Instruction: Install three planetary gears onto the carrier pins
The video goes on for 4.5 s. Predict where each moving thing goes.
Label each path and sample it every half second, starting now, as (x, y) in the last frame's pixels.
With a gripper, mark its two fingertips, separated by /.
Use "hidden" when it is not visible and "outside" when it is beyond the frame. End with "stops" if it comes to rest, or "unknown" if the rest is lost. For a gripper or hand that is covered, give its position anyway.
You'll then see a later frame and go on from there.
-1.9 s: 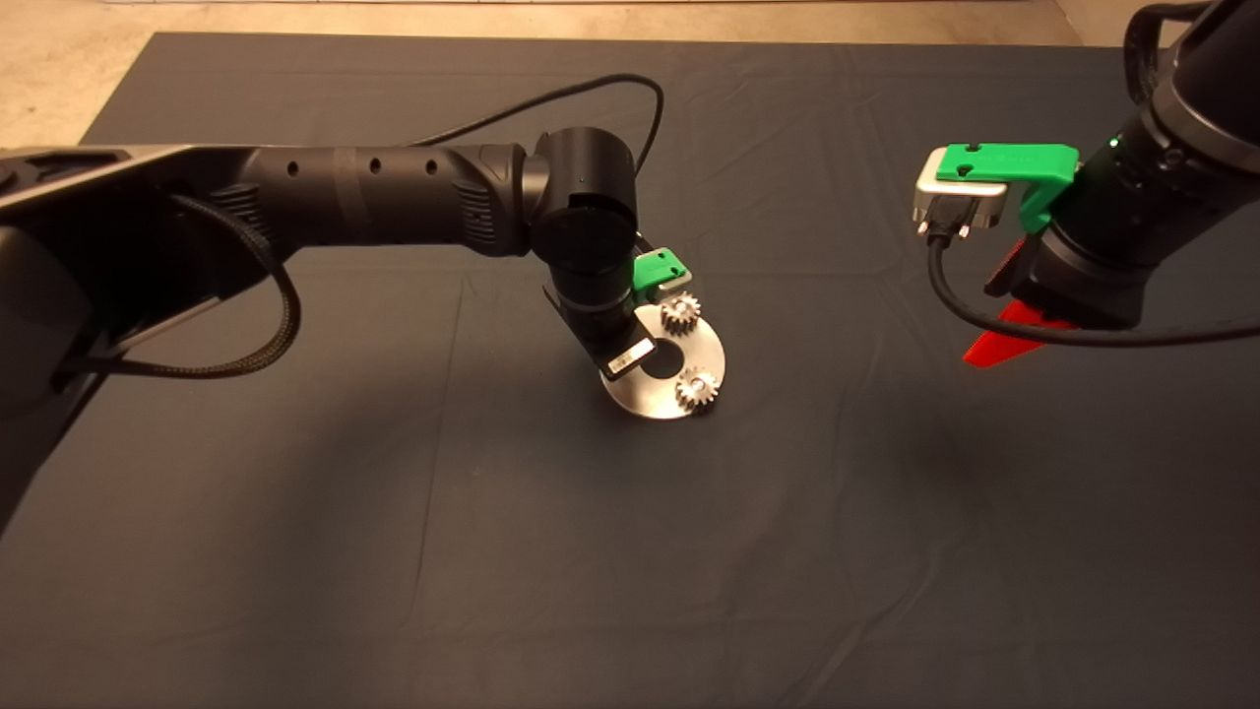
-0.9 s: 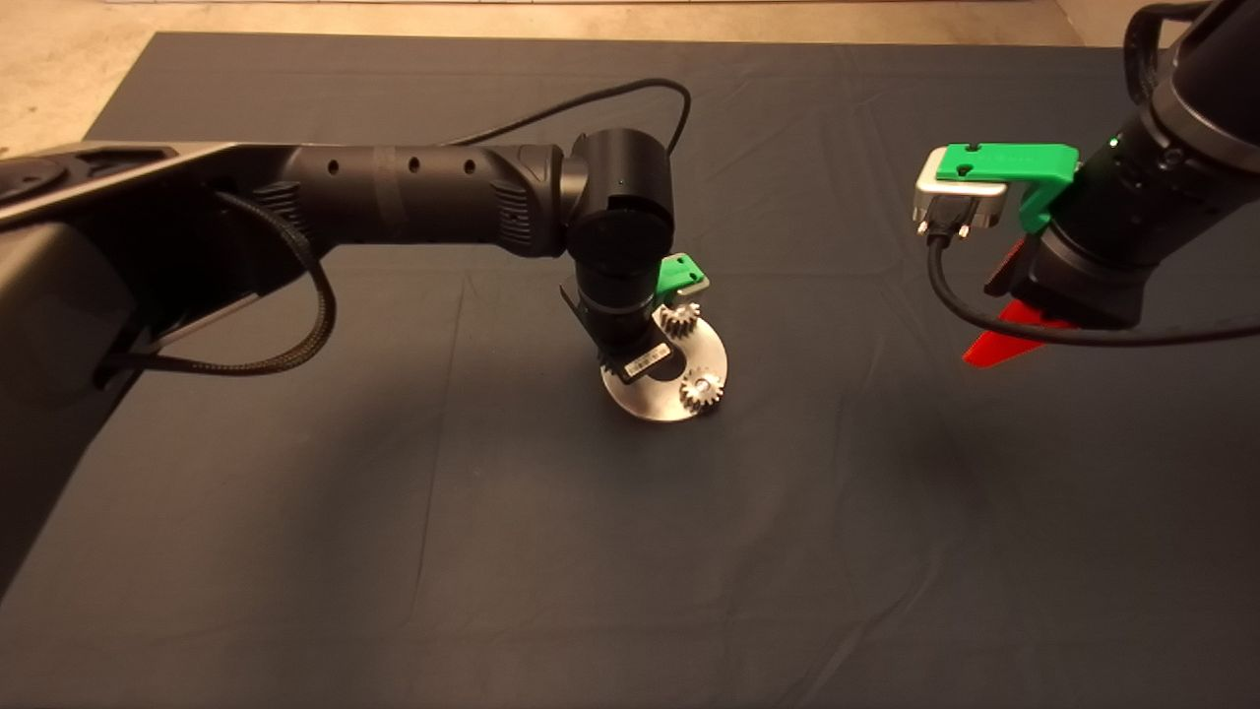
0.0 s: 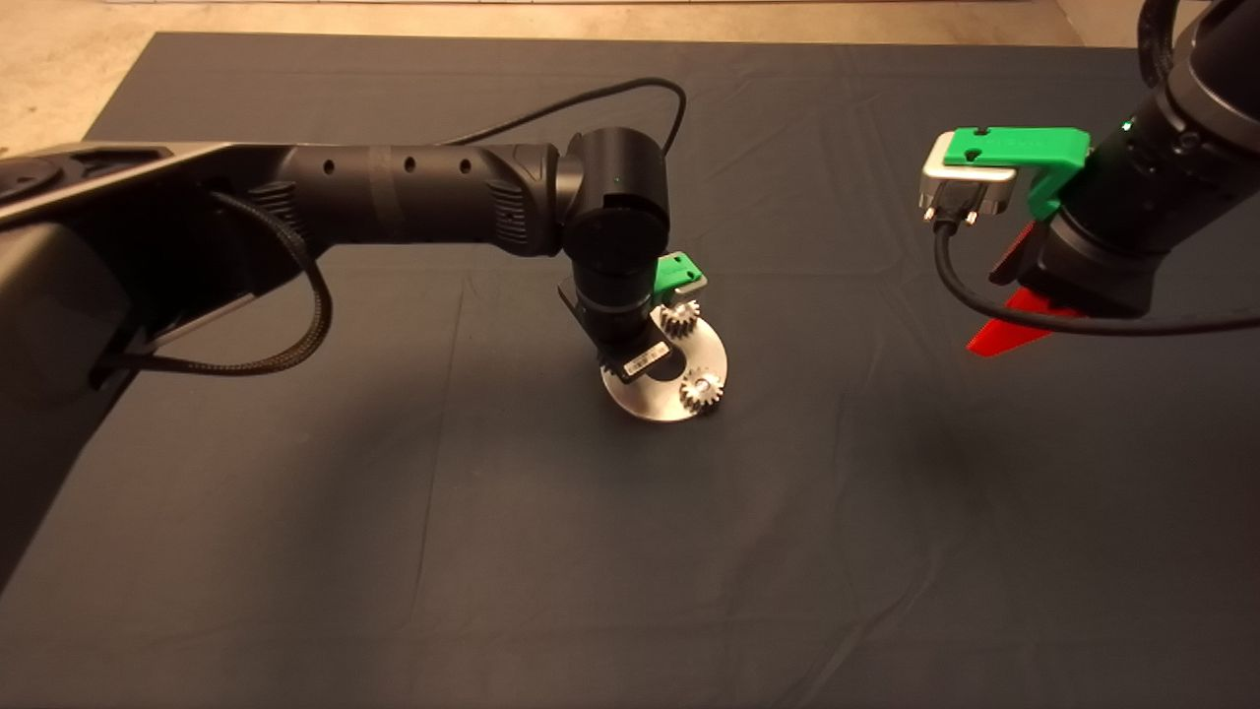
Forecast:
robot's left gripper: (609, 348)/(627, 370) (608, 348)/(627, 370) (607, 351)/(627, 375) (606, 350)/(631, 380) (603, 346)/(635, 383) (601, 314)/(633, 353) (613, 273)/(647, 317) (581, 327)/(619, 384) (494, 358)/(539, 417) (476, 377)/(523, 436)
robot's right gripper: (980, 344)/(999, 286) (980, 344)/(999, 286) (980, 342)/(1000, 283) (983, 336)/(1003, 277) (984, 334)/(1004, 275) (984, 334)/(1004, 275) (954, 352)/(974, 290) (952, 399)/(972, 331) (981, 494)/(1004, 416) (1003, 531)/(1024, 447)

